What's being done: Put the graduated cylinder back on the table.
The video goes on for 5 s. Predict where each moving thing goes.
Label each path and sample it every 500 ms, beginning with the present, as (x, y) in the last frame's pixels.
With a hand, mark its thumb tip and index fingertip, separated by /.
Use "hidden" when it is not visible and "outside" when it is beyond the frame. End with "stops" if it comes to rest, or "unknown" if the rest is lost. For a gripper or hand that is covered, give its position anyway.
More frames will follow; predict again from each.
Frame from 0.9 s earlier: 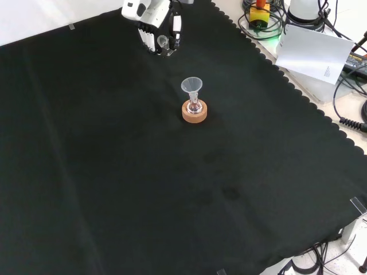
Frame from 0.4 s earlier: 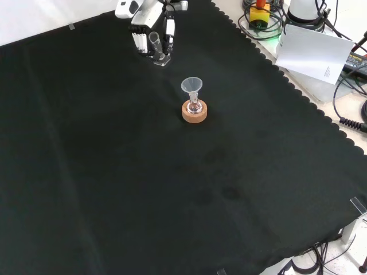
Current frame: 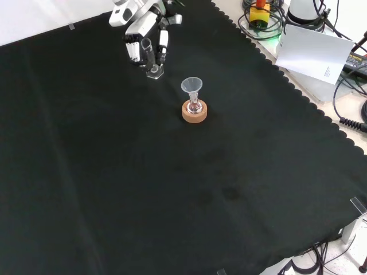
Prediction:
clear graduated cylinder: (151, 58) (140, 73) (132, 81) (126, 86) (123, 86) (120, 87) (122, 88) stops
white five-fingered robot hand: (159, 62)/(144, 66) (149, 78)/(135, 83) (140, 87)/(127, 91) (134, 92)/(121, 96) (131, 94)/(118, 97) (128, 95)/(116, 99) (130, 97)/(118, 100) (132, 96)/(120, 100) (133, 95)/(116, 100) (136, 91)/(111, 98) (136, 79)/(105, 83)

